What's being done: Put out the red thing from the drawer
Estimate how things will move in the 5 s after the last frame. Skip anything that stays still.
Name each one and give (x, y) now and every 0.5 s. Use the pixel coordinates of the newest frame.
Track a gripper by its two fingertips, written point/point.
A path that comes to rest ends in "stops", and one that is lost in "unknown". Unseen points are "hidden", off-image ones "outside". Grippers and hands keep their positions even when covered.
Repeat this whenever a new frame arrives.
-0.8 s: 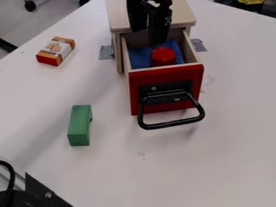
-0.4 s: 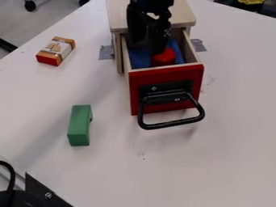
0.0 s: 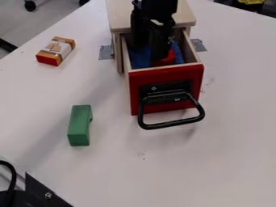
red hexagonal block: (163, 60) (163, 60) (163, 60) (166, 58) (162, 54) (144, 51) (125, 41) (103, 41) (83, 46) (64, 58) (43, 70)
black robot gripper: (141, 46)/(160, 59) (148, 53)/(166, 67) (154, 55)/(173, 70) (159, 54)/(176, 67) (157, 48)/(174, 60) (136, 39)/(153, 52) (116, 29)/(129, 41) (93, 30)/(107, 42) (73, 35)/(89, 48) (54, 46)/(70, 60) (32, 57)/(50, 71)

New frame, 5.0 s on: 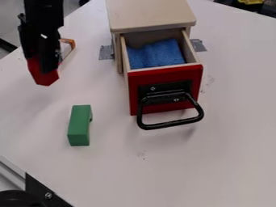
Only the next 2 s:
red hexagonal block: (43, 70) (42, 77) (42, 84) (45, 86) (45, 86)
black robot gripper: (32, 57)/(50, 71) (33, 64)/(52, 77) (33, 71)/(53, 82) (36, 59)/(55, 68) (25, 64)/(44, 74)

